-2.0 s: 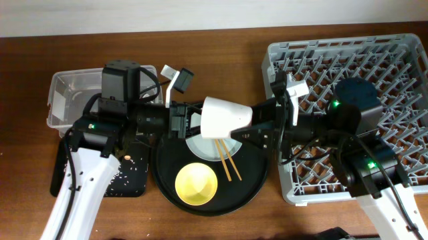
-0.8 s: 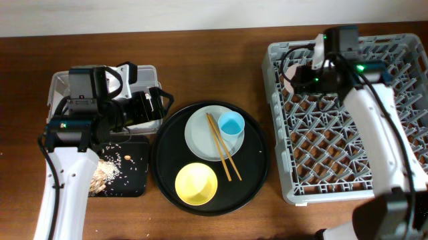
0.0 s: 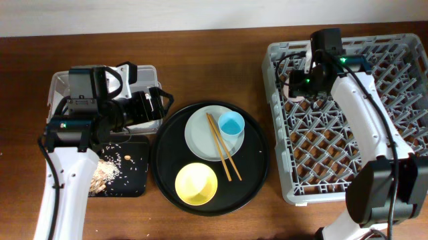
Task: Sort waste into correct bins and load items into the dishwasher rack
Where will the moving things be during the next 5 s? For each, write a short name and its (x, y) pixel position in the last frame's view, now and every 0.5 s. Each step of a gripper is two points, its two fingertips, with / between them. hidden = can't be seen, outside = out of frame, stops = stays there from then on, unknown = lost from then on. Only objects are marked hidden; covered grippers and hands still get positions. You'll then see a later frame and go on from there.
light blue cup: (231, 125) (231, 125) (231, 125) (231, 125) (232, 124) (232, 123) (232, 111) (230, 99) (241, 109) stops
robot's left gripper: (144, 106)/(172, 98) (144, 106)/(172, 98) (149, 106)/(177, 96) (207, 122)/(219, 119) (211, 127)/(222, 125) (221, 126)/(221, 126) (220, 104)/(220, 104) (220, 97)/(220, 97) (231, 104)/(231, 104) stops
robot's right gripper: (291, 89)/(311, 90) (293, 91)/(318, 93) (301, 119)/(339, 120) (301, 125)/(339, 127) (301, 125)/(339, 127) (301, 125)/(338, 127) (289, 119)/(323, 118) (261, 129)/(279, 111) (248, 125)/(261, 106) (247, 127)/(258, 111) (240, 127)/(248, 112)

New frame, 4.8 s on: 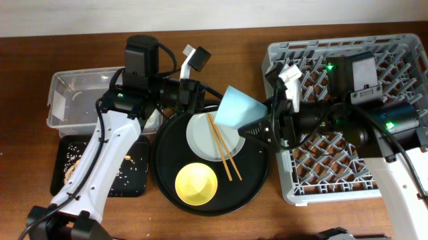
light blue cup: (240, 110) (242, 104) (245, 98) (258, 103) (300, 124) (304, 130) (301, 131) stops
robot's left gripper: (231, 105)/(231, 105) (231, 105)/(231, 105) (234, 108)/(234, 108) (219, 104)/(227, 102) (190, 112)/(203, 108) (179, 116)/(204, 109) (179, 116)/(204, 110) (175, 115)/(201, 109) (147, 120)/(161, 113) (142, 121)/(158, 114) (138, 122)/(156, 114)
robot's right gripper: (240, 131)/(250, 113) (240, 120)/(248, 105) (239, 115)/(248, 101) (258, 112)/(269, 105) (306, 134)/(326, 133) (301, 138)/(319, 138) (299, 140)/(316, 140) (289, 140)/(319, 141) (296, 123)/(296, 123) (302, 130)/(302, 130) (304, 125)/(304, 125)

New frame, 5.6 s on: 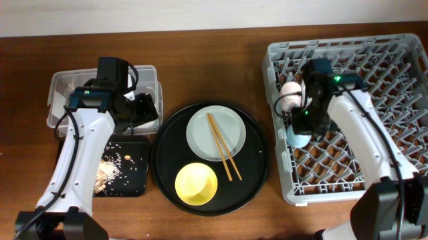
wooden chopstick: (225, 147) (225, 147) (225, 147) (225, 147) (225, 147) (225, 146) (272, 101) (296, 89) (304, 99) (310, 107) (310, 107)
robot's left gripper: (133, 122)/(155, 113) (105, 113)/(135, 97) stops
robot's right gripper: (303, 132)/(304, 132) (224, 138)/(255, 125) (223, 137)/(228, 134) (222, 144)/(227, 142) (224, 149)/(228, 147) (226, 148)/(226, 148) (255, 104)/(255, 104) (325, 86)/(325, 86) (327, 92)/(327, 92) (314, 97)/(326, 96) (246, 125)/(255, 124)

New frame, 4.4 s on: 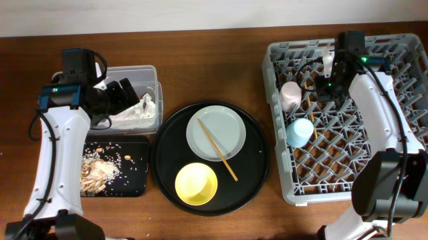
wooden chopstick: (217, 149) (217, 149) (217, 149) (217, 149) (217, 149) (218, 146) (222, 130) (273, 98) (331, 83) (333, 92) (326, 99)
robot's right gripper: (320, 94)/(332, 93) (260, 117)/(270, 117) (210, 146)/(220, 139) (207, 143)/(217, 137) (211, 152)/(219, 149) (213, 152)/(217, 149) (217, 153)/(217, 152) (274, 91)/(274, 91) (337, 85)/(337, 85) (330, 96)/(332, 95) (310, 98)/(324, 98)

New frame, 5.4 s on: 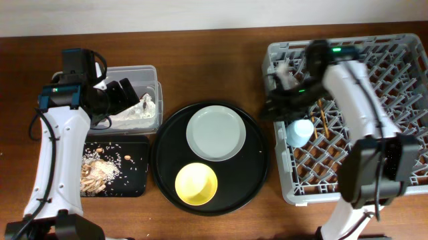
yellow bowl: (196, 183) (196, 183) (196, 183) (196, 183) (196, 183) (198, 183) (203, 185) (208, 187) (227, 142) (256, 82) (290, 63)
robot's right gripper: (256, 118)/(268, 120) (186, 190)/(197, 179) (182, 192)/(193, 180) (180, 200)/(188, 192) (188, 207)/(195, 200) (191, 202)/(191, 202) (189, 205)/(195, 199) (194, 205)/(196, 203) (181, 190)/(181, 190) (242, 82)/(242, 82) (326, 51)/(326, 51)

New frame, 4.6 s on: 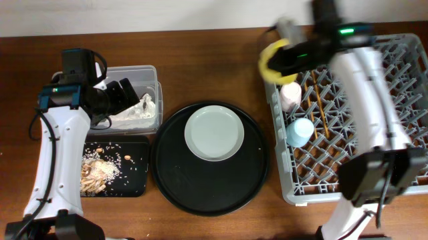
yellow bowl: (278, 63) (293, 63) (308, 62) (322, 63) (331, 70) (337, 75) stops
pale grey plate: (214, 133) (214, 133) (214, 133) (214, 133) (214, 133) (214, 133) (214, 133) (214, 133) (216, 134) (222, 136) (264, 112)
robot's right gripper: (270, 65)/(270, 65) (325, 53)/(325, 53) (321, 59)/(321, 59) (324, 64)/(324, 64) (351, 76)/(352, 81) (354, 76)/(361, 82) (261, 92)/(270, 90) (196, 151)/(205, 143) (197, 159)/(205, 150) (204, 157)/(204, 157) (203, 135)/(203, 135)

